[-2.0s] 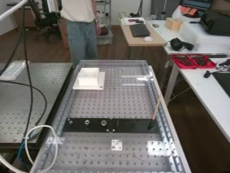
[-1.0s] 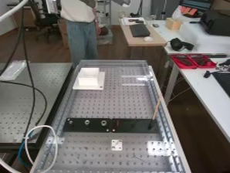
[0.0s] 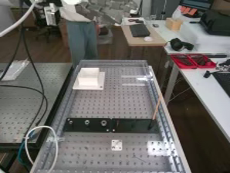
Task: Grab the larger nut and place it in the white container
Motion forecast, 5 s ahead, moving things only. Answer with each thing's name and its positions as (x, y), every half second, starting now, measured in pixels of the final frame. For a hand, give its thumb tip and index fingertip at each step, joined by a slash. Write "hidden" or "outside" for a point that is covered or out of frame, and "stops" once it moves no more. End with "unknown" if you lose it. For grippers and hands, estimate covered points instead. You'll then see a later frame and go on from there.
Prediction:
white and grey robot hand: (114, 11)/(136, 5) (104, 26)/(126, 24) (88, 46)/(104, 47) (75, 68)/(91, 69) (68, 90)/(82, 92) (70, 104)/(83, 107) (75, 111)/(87, 113) (78, 114)/(90, 115) (79, 117)/(89, 119) (79, 120)/(88, 122) (80, 122)/(88, 124)
human hand in black glove on the left: outside outside outside (70, 5)/(75, 8) (71, 15)/(76, 18) (72, 21)/(77, 24) (73, 24)/(79, 26) (75, 24)/(80, 27) (75, 25)/(80, 28) (75, 26)/(80, 29) (76, 27)/(80, 30)
bare human hand on the right: (96, 33)/(98, 35) outside (96, 32)/(97, 35) (89, 33)/(91, 36) (85, 34)/(86, 37) (83, 35)/(84, 39) (82, 36)/(84, 40) (83, 36)/(85, 40) (84, 35)/(86, 39) (85, 34)/(87, 37) (86, 34)/(88, 37)

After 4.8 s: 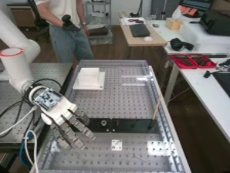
white and grey robot hand: (80, 122)/(87, 124) (81, 122)/(88, 124) (82, 122)/(89, 124) (83, 122)/(89, 125) (84, 123)/(90, 125) (84, 123)/(90, 124) (84, 123)/(90, 123) (84, 123)/(90, 123) (85, 119)/(90, 120) (88, 100)/(94, 99) (94, 75)/(100, 71)
human hand in black glove on the left: (75, 26)/(80, 29) (76, 27)/(81, 30) (76, 28)/(81, 32) (77, 29)/(82, 32) (77, 29)/(82, 32) (77, 29)/(82, 32) (77, 30)/(82, 33) (77, 30)/(83, 33) (78, 27)/(83, 30) (79, 18)/(85, 20) (79, 14)/(84, 16)

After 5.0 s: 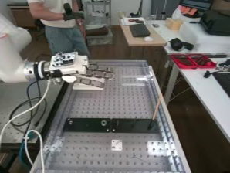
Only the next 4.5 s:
white and grey robot hand: (94, 75)/(100, 71) (92, 72)/(98, 68) (91, 71)/(98, 67) (92, 67)/(103, 61) (98, 54)/(114, 48) (109, 50)/(132, 46) (116, 55)/(143, 56) (118, 55)/(146, 55) (121, 54)/(148, 55) (121, 53)/(149, 53)
human hand in black glove on the left: (79, 14)/(84, 16) (79, 16)/(84, 17) (79, 16)/(84, 18) (79, 11)/(85, 12) (80, 2)/(86, 2) (82, 0)/(87, 0) outside outside outside outside
bare human hand on the right: (83, 35)/(84, 38) (83, 37)/(84, 41) (82, 39)/(84, 43) (84, 37)/(86, 40) (100, 32)/(103, 34) (126, 30)/(131, 31) (132, 32)/(138, 31) (132, 31)/(138, 31) (132, 31)/(138, 31) (131, 28)/(138, 27)

